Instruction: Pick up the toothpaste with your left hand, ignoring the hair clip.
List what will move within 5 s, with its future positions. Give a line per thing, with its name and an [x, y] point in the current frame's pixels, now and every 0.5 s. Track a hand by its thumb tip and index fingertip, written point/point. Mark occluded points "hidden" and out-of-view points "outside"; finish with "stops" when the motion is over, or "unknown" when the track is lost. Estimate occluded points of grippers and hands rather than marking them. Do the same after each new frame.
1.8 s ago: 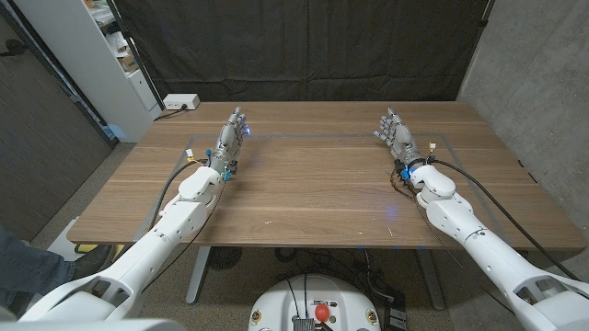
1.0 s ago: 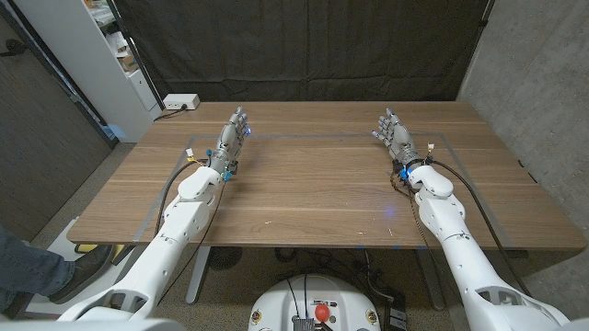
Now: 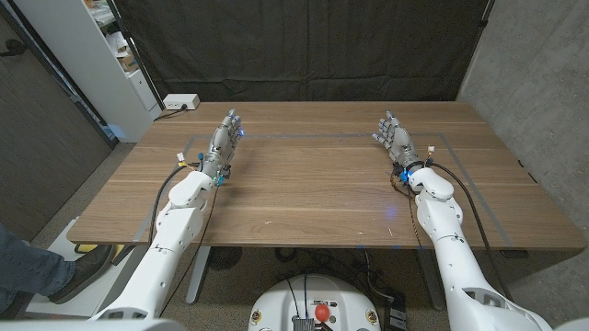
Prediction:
left hand: [233, 109]/[237, 117] [228, 111]/[234, 118] [223, 113]/[230, 119] [219, 115]/[226, 121] [214, 117]/[222, 123] [209, 119]/[218, 124] [203, 121]/[212, 126] [198, 123]/[206, 127] [193, 125]/[202, 129] [190, 128]/[198, 131] [185, 130]/[192, 132]

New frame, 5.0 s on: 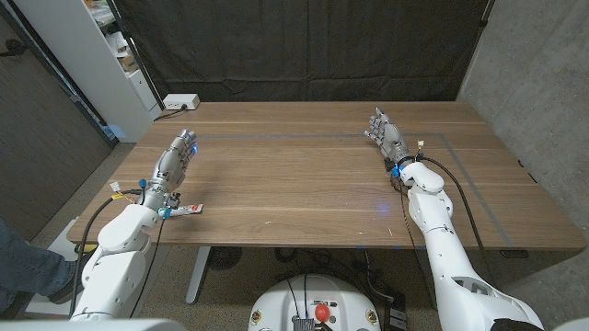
left hand: [185, 130]/[192, 132] [178, 131]/[186, 133] [171, 134]/[179, 136] [167, 135]/[173, 135] [166, 136]/[170, 135] [166, 138]/[168, 136] [167, 140]/[166, 136] [167, 141]/[162, 135] [167, 144]/[159, 136] [165, 146]/[155, 136] [165, 149]/[152, 139]

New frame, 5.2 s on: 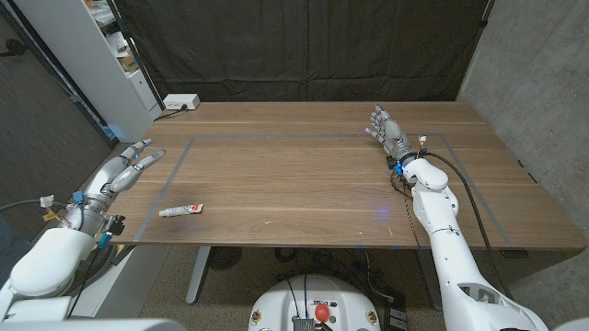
left hand: [165, 151]/[151, 141] [170, 155]/[155, 143] [175, 159]/[158, 144] [176, 164]/[158, 147] [176, 170]/[156, 149] [174, 175]/[155, 149] [172, 179]/[157, 149] [171, 185]/[161, 150] [167, 188]/[163, 150] [166, 192]/[164, 150] [166, 194]/[168, 154]

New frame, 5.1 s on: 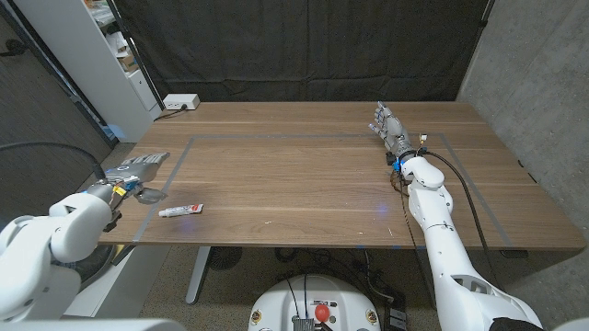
left hand: [167, 195]/[169, 154] [169, 200]/[174, 161] [171, 205]/[175, 167] [172, 209]/[176, 173] [174, 212]/[180, 177] [177, 215]/[184, 182] [179, 216]/[187, 189] [182, 217]/[189, 194] [185, 218]/[192, 197] [187, 219]/[193, 201] [189, 220]/[194, 202]

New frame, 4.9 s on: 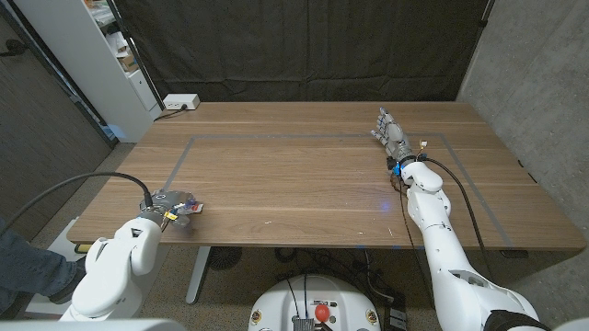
white and red toothpaste tube: [181, 211] [181, 211] [181, 211] [180, 211] [182, 210] [183, 209] [184, 207] [184, 204] [184, 201] [185, 197] [186, 191]
left hand: [189, 220]/[194, 202] [190, 221]/[195, 203] [190, 221]/[195, 206] [188, 220]/[195, 208] [189, 218]/[195, 207] [190, 217]/[194, 206] [190, 215]/[194, 205] [190, 211]/[195, 201] [190, 208]/[195, 198] [191, 204]/[196, 194] [192, 199]/[198, 188]

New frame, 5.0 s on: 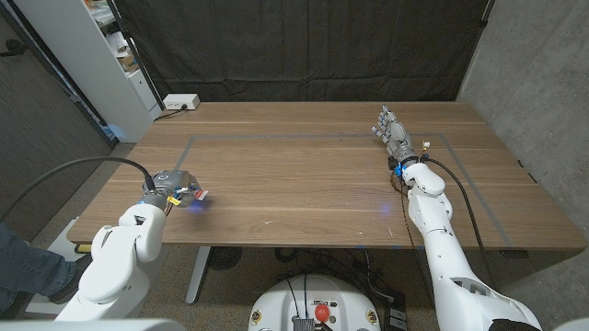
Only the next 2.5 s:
white and red toothpaste tube: [186, 191] [185, 188] [185, 184] [186, 179] [185, 174] [184, 168]
left hand: [192, 199]/[198, 188] [192, 195]/[197, 185] [192, 191]/[198, 181] [193, 186]/[199, 176] [193, 181]/[198, 171] [192, 175]/[197, 165]

